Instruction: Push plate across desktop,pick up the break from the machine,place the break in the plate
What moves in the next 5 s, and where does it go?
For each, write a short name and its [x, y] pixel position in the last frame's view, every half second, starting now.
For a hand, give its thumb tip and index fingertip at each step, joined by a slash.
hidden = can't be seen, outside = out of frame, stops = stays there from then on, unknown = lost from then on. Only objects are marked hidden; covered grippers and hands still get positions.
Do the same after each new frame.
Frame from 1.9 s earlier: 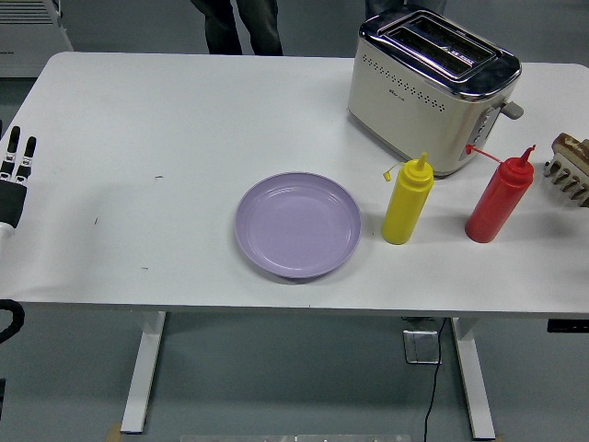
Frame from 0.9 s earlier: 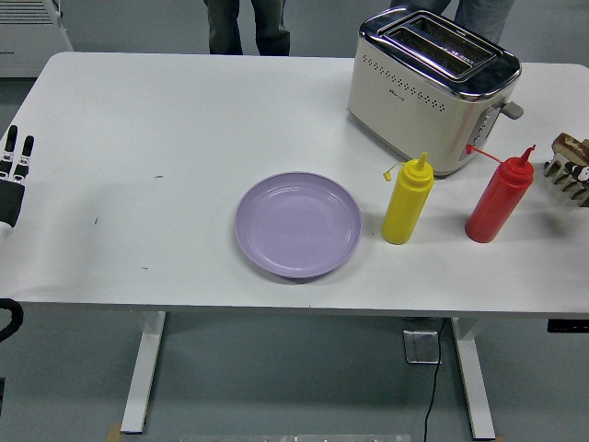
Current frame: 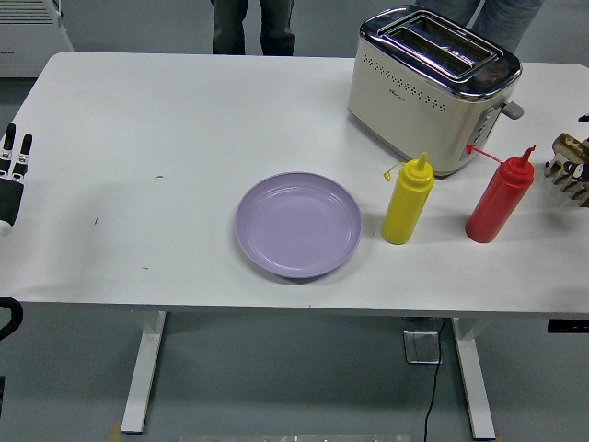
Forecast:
slice of bread: [575, 162] [575, 161] [575, 157] [578, 146] [579, 124] [581, 72] [571, 18] [522, 4] [473, 2] [458, 5] [453, 13]
left robot hand: [29, 135]/[12, 124] [29, 135]/[12, 124] [29, 135]/[12, 124] [29, 136]/[12, 125] [27, 135]/[10, 124] [24, 132]/[7, 122] [21, 130]/[4, 119] [17, 131]/[1, 120] [16, 132]/[0, 122] stops
right robot hand: [564, 165]/[579, 120] [569, 162]/[578, 133] [575, 153]/[581, 134] [583, 138]/[585, 118] [587, 129]/[587, 109] outside outside outside outside outside outside

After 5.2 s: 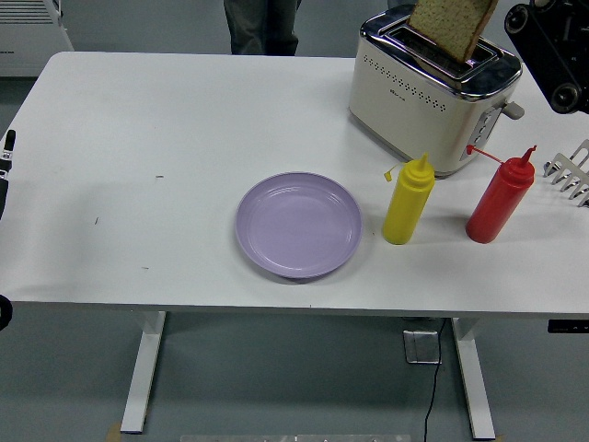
slice of bread: [454, 18] [456, 26] [451, 27] [442, 37] [422, 47] stops
right robot hand: outside [465, 0]/[475, 0] [456, 2]/[465, 0] [447, 7]/[455, 0] [440, 2]/[447, 0] outside outside outside [576, 35]/[553, 26] [565, 78]/[542, 73] [549, 96]/[527, 96]

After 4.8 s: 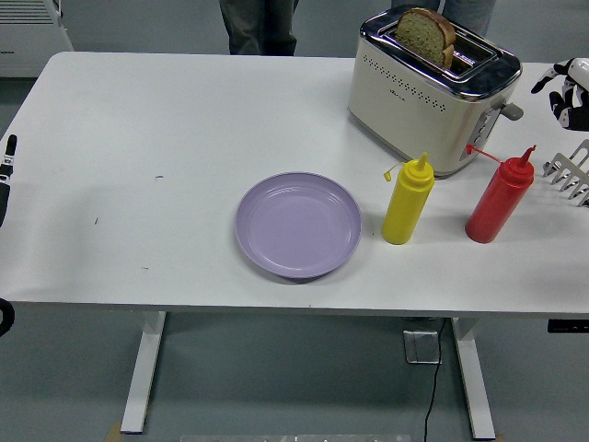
slice of bread: [422, 47] [422, 47] [422, 47] [422, 47] [424, 49] [423, 54] [421, 60] [422, 58] [424, 52] stops
grey toaster lever: [512, 111] [512, 111] [512, 111] [512, 112] [510, 115] [507, 120] [504, 127] [505, 123] [509, 117] stops
right robot hand: [554, 93]/[532, 91] [540, 100]/[520, 102] [534, 101]/[515, 105] [531, 104]/[511, 108] [531, 107]/[512, 112] [528, 113]/[509, 118] [526, 118]/[507, 125] [537, 108]/[519, 114] [569, 72]/[557, 69] [583, 25]/[579, 14] [556, 3]/[554, 0]

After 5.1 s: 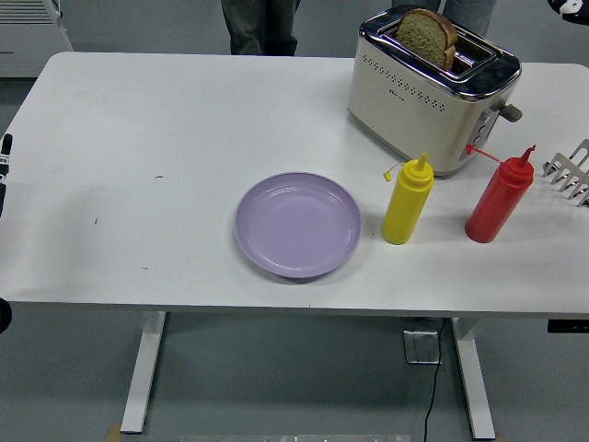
slice of bread: [425, 48] [425, 48] [425, 48] [425, 48] [425, 48] [424, 48] [424, 47] [428, 44] [440, 15] [423, 0] [316, 29]
right robot hand: [550, 1]/[549, 0] [480, 1]/[482, 0] [437, 19]/[445, 0] [417, 28]/[429, 0] [408, 37]/[430, 3] [404, 41]/[423, 7] [416, 38]/[427, 9] [428, 32]/[434, 6] outside outside outside

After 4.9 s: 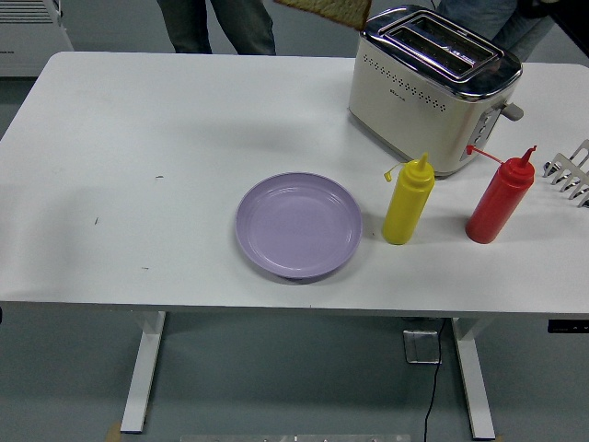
slice of bread: [324, 2] [283, 138] [298, 194] [306, 197] [297, 199] [292, 205] stops
right robot hand: outside [273, 109]/[262, 79] [284, 167]/[273, 146] [292, 171]/[282, 149] [285, 176]/[269, 148] [276, 164]/[255, 121] [263, 62]/[248, 41] outside outside outside outside

